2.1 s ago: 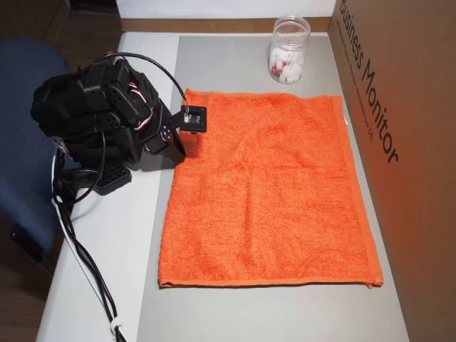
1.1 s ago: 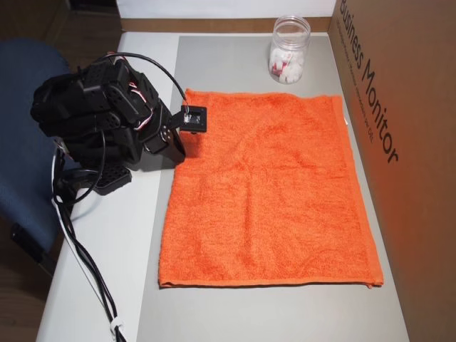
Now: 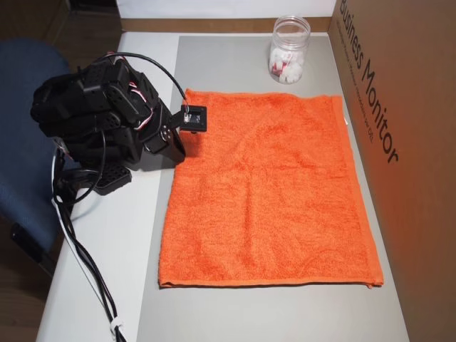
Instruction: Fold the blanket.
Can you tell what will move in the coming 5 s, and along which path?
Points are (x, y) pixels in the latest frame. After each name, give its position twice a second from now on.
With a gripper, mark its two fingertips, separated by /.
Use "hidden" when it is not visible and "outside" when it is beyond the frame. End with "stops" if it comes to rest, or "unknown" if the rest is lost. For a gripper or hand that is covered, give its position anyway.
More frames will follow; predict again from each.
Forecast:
black robot gripper: (182, 161)/(184, 157) (180, 152)/(182, 149) (188, 132)/(189, 129) (198, 108)/(198, 105) (191, 86)/(191, 83) (178, 74)/(176, 72) (178, 58)/(170, 54) (180, 54)/(163, 48) (179, 70)/(159, 64) (184, 73)/(165, 67) (190, 76)/(172, 72)

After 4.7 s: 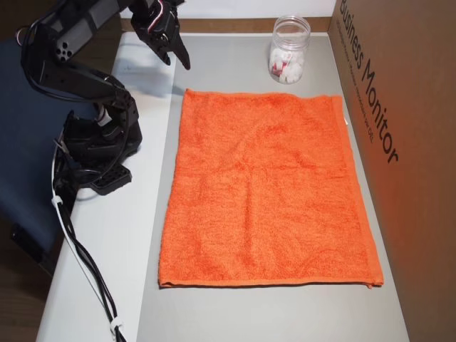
orange towel blanket: (267, 192) (267, 192) (267, 192) (267, 192) (267, 192) (267, 192) (265, 191) (261, 188) (257, 185) (256, 182) (256, 180)
black robot gripper: (188, 69)/(170, 65) (192, 81)/(174, 76) (195, 94)/(177, 88) (196, 99)/(179, 93) (197, 106)/(180, 100) (197, 111)/(180, 103) (193, 110)/(180, 104) (189, 109)/(180, 104) (185, 107)/(180, 103) (187, 92)/(184, 88) (195, 78)/(193, 73)

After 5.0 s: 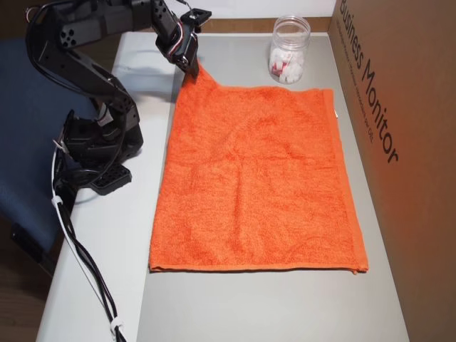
orange towel blanket: (256, 180) (257, 180) (260, 180) (262, 181) (268, 185) (275, 195) (281, 203) (286, 207) stops
black robot gripper: (195, 78)/(193, 73) (209, 75)/(207, 70) (226, 71)/(224, 66) (241, 70)/(239, 65) (266, 66)/(265, 61) (291, 85)/(291, 80) (314, 105)/(314, 99) (337, 127)/(337, 120) (349, 164)/(349, 155) (354, 186)/(353, 177) (359, 209)/(358, 199)

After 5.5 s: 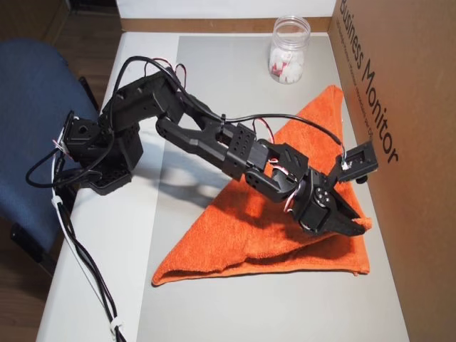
black robot gripper: (364, 232)/(362, 222) (363, 240)/(361, 230) (364, 252)/(361, 233) (364, 255)/(360, 231) (359, 240)/(356, 217) (342, 226)/(346, 199) (309, 222)/(323, 184) (264, 222)/(283, 186) (236, 219)/(256, 185) (209, 214)/(230, 188) (179, 223)/(200, 207)

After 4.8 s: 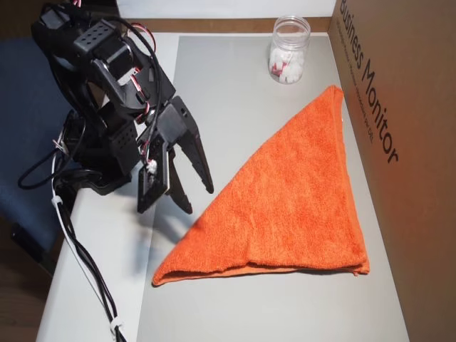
orange towel blanket: (284, 207) (284, 207) (284, 207) (284, 207) (284, 207) (284, 207) (284, 207) (284, 207) (277, 214) (265, 221) (261, 222)
black robot gripper: (191, 212)/(212, 192) (162, 239)/(182, 229) (147, 255)/(165, 256) (153, 256)/(172, 258) (159, 258)/(178, 260) (163, 261)/(183, 263) (165, 266)/(184, 269) (166, 271)/(184, 275) (155, 280)/(174, 284) (139, 281)/(157, 285) (132, 268)/(151, 273)

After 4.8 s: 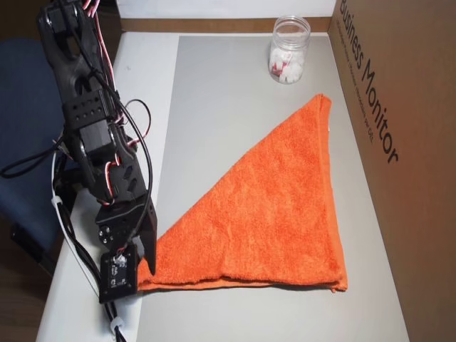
orange towel blanket: (264, 221) (256, 224) (249, 227) (257, 224) (267, 215) (268, 197) (270, 184) (274, 176) (278, 167) (280, 167) (282, 169)
black robot gripper: (135, 271)/(153, 275) (128, 264)/(148, 270) (121, 254)/(143, 262) (146, 216)/(170, 222) (182, 168)/(205, 163) (224, 121)/(235, 104) (254, 92)/(258, 73) (276, 77)/(277, 60) (298, 61)/(297, 47) (304, 64)/(302, 52) (306, 73)/(303, 61)

